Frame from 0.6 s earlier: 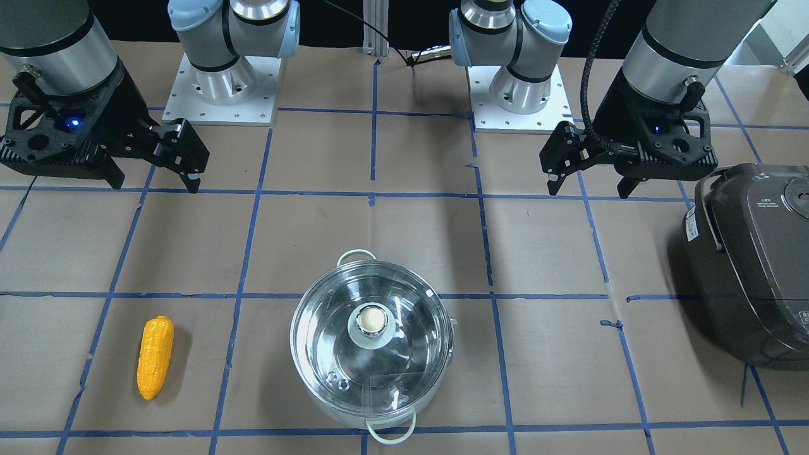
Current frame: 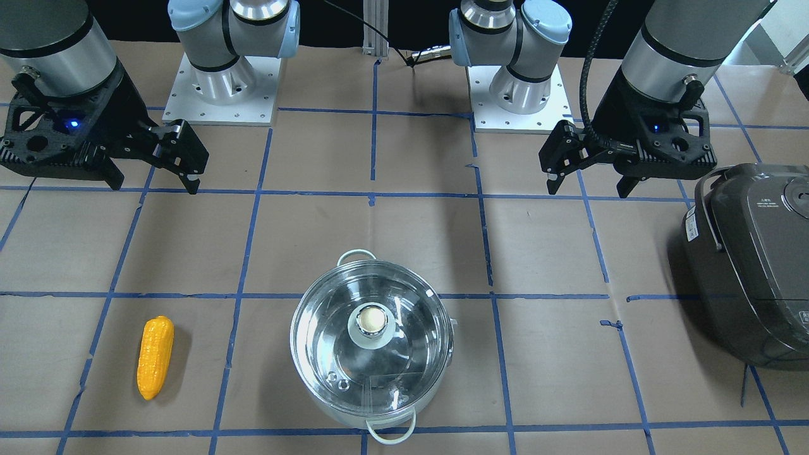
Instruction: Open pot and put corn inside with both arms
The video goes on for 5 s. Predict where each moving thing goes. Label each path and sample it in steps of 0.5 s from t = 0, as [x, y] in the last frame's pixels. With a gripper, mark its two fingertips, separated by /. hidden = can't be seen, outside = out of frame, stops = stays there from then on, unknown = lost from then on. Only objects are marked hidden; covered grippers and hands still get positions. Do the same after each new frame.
yellow corn cob: [155, 356] [155, 356] [155, 356] [155, 356] [155, 356] [148, 359] [134, 364] [119, 369] [190, 361] [263, 353] [309, 352]
glass pot lid: [372, 336] [372, 336] [372, 336] [372, 336] [372, 336] [372, 332] [372, 324] [372, 316] [468, 300] [568, 284] [576, 306]
robot's left gripper: [615, 195]/[551, 192] [609, 206]/[545, 202] [509, 250]/[445, 244] [416, 302]/[354, 300] [404, 324]/[345, 323] [397, 326]/[344, 324] [380, 323]/[349, 322] [388, 295]/[355, 293] [434, 271]/[398, 268] [586, 271]/[550, 269] [656, 290]/[625, 289]
robot's right gripper: [194, 191]/[125, 187] [174, 219]/[101, 217] [137, 304]/[70, 307] [160, 371]/[107, 374] [169, 358]/[123, 360] [173, 351]/[130, 353] [170, 351]/[139, 352] [141, 363]/[119, 363] [159, 354]/[132, 355] [276, 334]/[249, 336] [366, 332]/[341, 334]

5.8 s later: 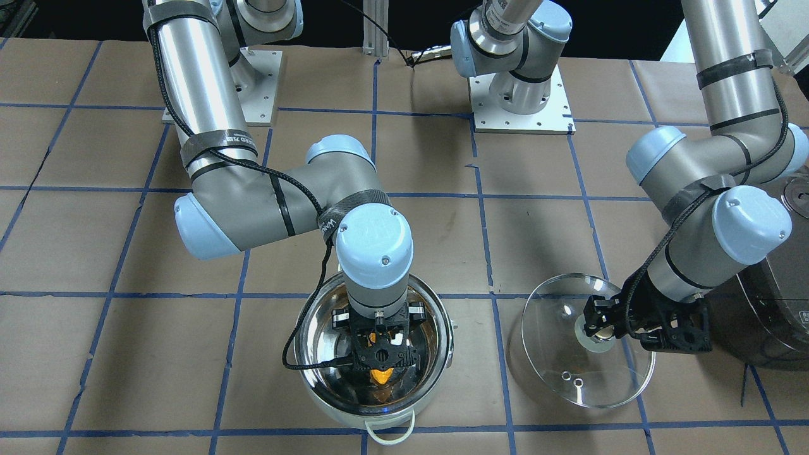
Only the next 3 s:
glass pot lid: [588, 340] [578, 351] [571, 359] stops
robot's left gripper: [614, 333]/[589, 331] [596, 350]/[573, 348] [607, 338]/[560, 335] [601, 236]/[544, 234] [584, 190]/[522, 186] [579, 188]/[517, 184] [579, 194]/[517, 190]
robot's right gripper: [393, 333]/[371, 335] [397, 337]/[368, 340] [390, 284]/[329, 290] [298, 201]/[233, 202] [254, 176]/[187, 177] [246, 173]/[176, 177] [247, 172]/[177, 177]

